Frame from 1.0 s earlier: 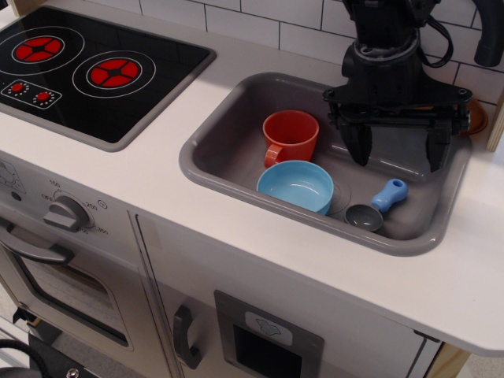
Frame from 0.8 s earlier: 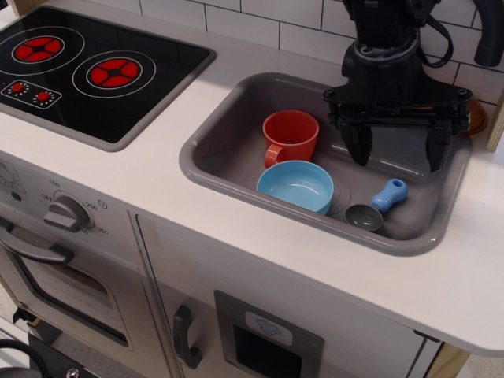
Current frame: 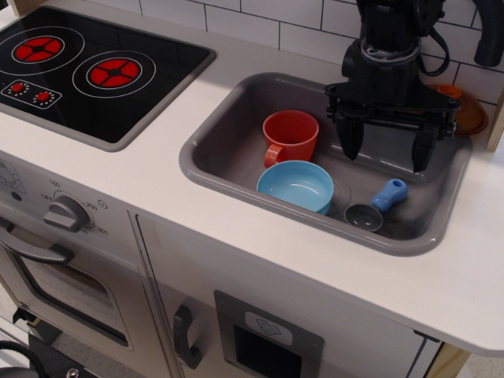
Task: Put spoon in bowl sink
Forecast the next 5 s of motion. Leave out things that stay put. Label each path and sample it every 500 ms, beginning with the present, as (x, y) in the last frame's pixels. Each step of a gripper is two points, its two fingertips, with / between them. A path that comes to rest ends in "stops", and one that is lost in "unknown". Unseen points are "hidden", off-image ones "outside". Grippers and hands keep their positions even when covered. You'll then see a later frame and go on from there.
gray spoon with blue handle: (376, 206) (376, 206) (376, 206) (376, 206) (372, 208) (360, 174) (347, 139) (319, 152) (291, 164) (296, 172) (306, 181)
black robot gripper: (351, 160)/(417, 172) (352, 168)/(413, 183) (360, 185)/(415, 202) (358, 193)/(407, 209) (368, 202)/(393, 210) (362, 166)/(386, 176) (356, 131)/(380, 143) (333, 143)/(353, 155) (310, 155)/(327, 167) (309, 153)/(331, 169) (310, 145)/(342, 165)

